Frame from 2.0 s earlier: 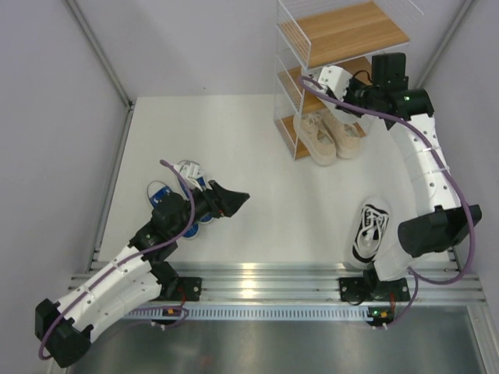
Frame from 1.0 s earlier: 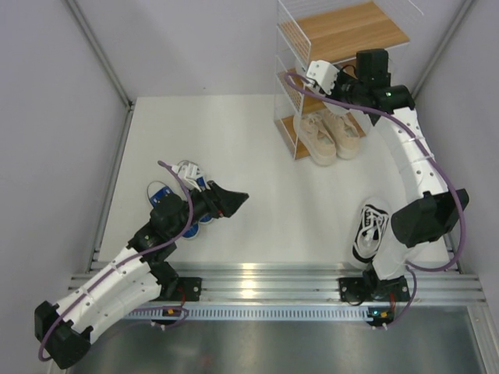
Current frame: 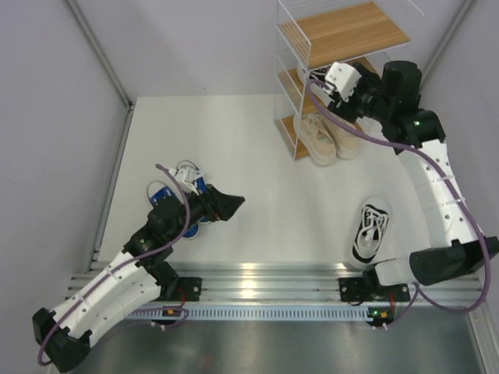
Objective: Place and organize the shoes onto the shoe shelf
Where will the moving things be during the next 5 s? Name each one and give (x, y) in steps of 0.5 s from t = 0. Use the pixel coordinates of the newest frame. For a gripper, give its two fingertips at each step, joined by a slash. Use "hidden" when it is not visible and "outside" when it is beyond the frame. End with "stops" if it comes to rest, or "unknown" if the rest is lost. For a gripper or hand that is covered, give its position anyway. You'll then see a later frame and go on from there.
black and white sneaker: (370, 231) (370, 231) (370, 231) (370, 231) (352, 215) (321, 219) (314, 219) (309, 219) (300, 214) (297, 210) (305, 204)
robot's left gripper: (226, 196)/(243, 197) (217, 197)/(237, 198) (223, 203)/(243, 204) (234, 209)/(250, 209) (252, 215)/(264, 211) (274, 216)/(284, 213) (283, 214)/(292, 212) (284, 214)/(286, 212) (275, 209)/(278, 208) (272, 206)/(275, 204) (272, 206)/(275, 204)
robot's right gripper: (337, 103)/(350, 81) (376, 181)/(400, 166) (374, 241)/(394, 231) (381, 231)/(382, 231) (364, 208)/(365, 208) (324, 204)/(325, 204) (316, 209)/(316, 208) (318, 214)/(323, 190) (324, 241)/(318, 212) (327, 244)/(323, 227) (325, 229)/(325, 228)

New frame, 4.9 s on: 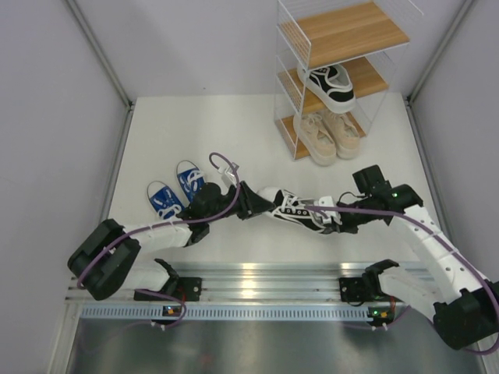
black and white sneaker: (296, 210) (328, 184) (363, 140) (386, 109) (386, 98) (381, 83) (376, 76) (370, 73) (364, 74) stops
robot's left gripper: (272, 206)/(275, 205) (256, 193)/(267, 191) (234, 188)/(250, 190) (230, 191)/(247, 194) stops
robot's right gripper: (324, 230)/(324, 229) (342, 216)/(342, 215) (387, 176)/(387, 176) (406, 138)/(406, 138) (404, 126)/(405, 125) (397, 102)/(397, 101) (379, 92)/(379, 91) (375, 90)/(376, 89) (362, 90)/(362, 89) (361, 89)/(362, 86) (359, 94)/(368, 74)

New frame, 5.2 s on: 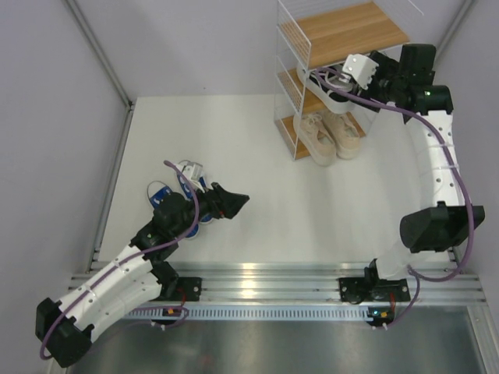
blue sneaker: (196, 192) (196, 192) (196, 192) (196, 192) (197, 192) (242, 195) (273, 208) (275, 208) (286, 209) (300, 212) (326, 183)
robot's left gripper: (230, 193)/(247, 196) (206, 188)/(229, 185) (186, 198)/(203, 188) (177, 198)/(188, 191) (190, 194)/(190, 194) (244, 202)/(244, 202) (267, 208)/(267, 208) (268, 206)/(268, 206) (266, 203)/(266, 203) (239, 195)/(256, 187) (234, 196)/(251, 190)
robot's right gripper: (362, 96)/(374, 71) (350, 149)/(370, 120) (333, 199)/(348, 178) (333, 197)/(348, 176) (333, 199)/(347, 177) (319, 232)/(310, 203) (297, 240)/(282, 217) (288, 239)/(279, 225) (283, 228)/(282, 228) (309, 222)/(309, 221) (333, 203)/(333, 202)

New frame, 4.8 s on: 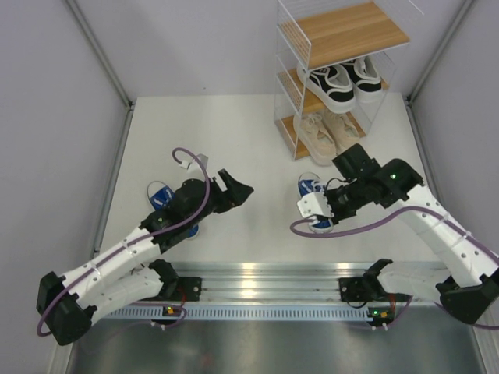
blue sneaker: (315, 203) (348, 142) (385, 88) (369, 66) (367, 47) (361, 31) (358, 23) (362, 22) (362, 24) stops
robot's left gripper: (234, 195)/(251, 189) (234, 196)/(251, 191) (236, 199)/(254, 193) (237, 201)/(254, 197) (236, 201)/(253, 197) (238, 204)/(254, 200) (237, 205)/(253, 201) (237, 205)/(253, 201) (237, 206)/(253, 202) (230, 204)/(248, 200) (206, 198)/(228, 193)
robot's right gripper: (324, 215)/(324, 214) (352, 167)/(352, 166) (381, 122)/(381, 121) (376, 94)/(376, 93) (384, 70)/(384, 69) (378, 41)/(378, 40) (381, 28)/(381, 27) (386, 33)/(386, 31) (385, 37)/(388, 27) (384, 45)/(399, 7) (391, 75)/(421, 36)

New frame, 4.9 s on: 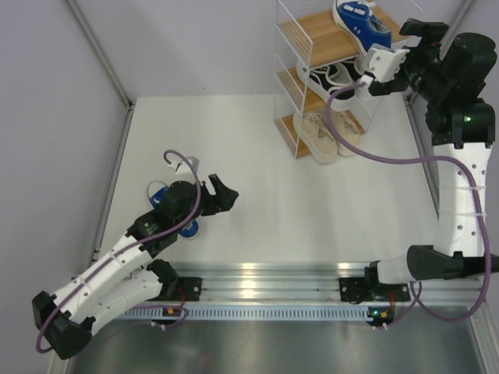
blue sneaker: (173, 210) (173, 210) (173, 210) (196, 202) (270, 207) (306, 207) (328, 203) (333, 215) (333, 221) (332, 223) (330, 225)
robot's left gripper: (215, 197)/(236, 193) (177, 200)/(200, 192) (174, 215)/(189, 206) (195, 208)/(195, 208) (276, 216)/(276, 216) (318, 218)/(318, 218) (335, 220)/(335, 221) (308, 215)/(316, 233) (314, 222)/(319, 245) (316, 218)/(322, 238) (313, 206)/(321, 226)
robot's right gripper: (387, 61)/(409, 20) (351, 173)/(375, 147) (335, 205)/(352, 182) (335, 205)/(352, 182) (334, 204)/(345, 182) (332, 178)/(354, 171) (332, 176)/(338, 176) (326, 190)/(328, 185) (317, 203)/(317, 197) stops

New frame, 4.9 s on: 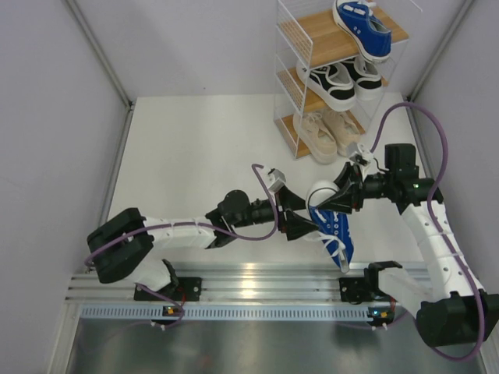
blue sneaker: (331, 224) (326, 226) (309, 213) (297, 199) (295, 196) (293, 195) (305, 190) (327, 176) (351, 117) (354, 72) (337, 34)
robot's left gripper: (312, 206)/(320, 226) (327, 215)/(328, 220) (297, 205)/(299, 205) (285, 194)/(288, 190) (283, 195)/(286, 190) (282, 196)/(285, 192) (282, 191)/(285, 186) (263, 186)/(270, 177) (236, 180)/(249, 176) (233, 183)/(247, 180) (228, 186)/(242, 185)
robot's right gripper: (317, 205)/(316, 198) (316, 204)/(316, 198) (328, 202)/(334, 168) (326, 241)/(322, 214) (323, 235)/(319, 210) (318, 223)/(317, 219) (321, 211)/(321, 210) (336, 195)/(336, 193) (367, 146)/(368, 145) (364, 111)/(364, 109) (346, 71)/(346, 70)

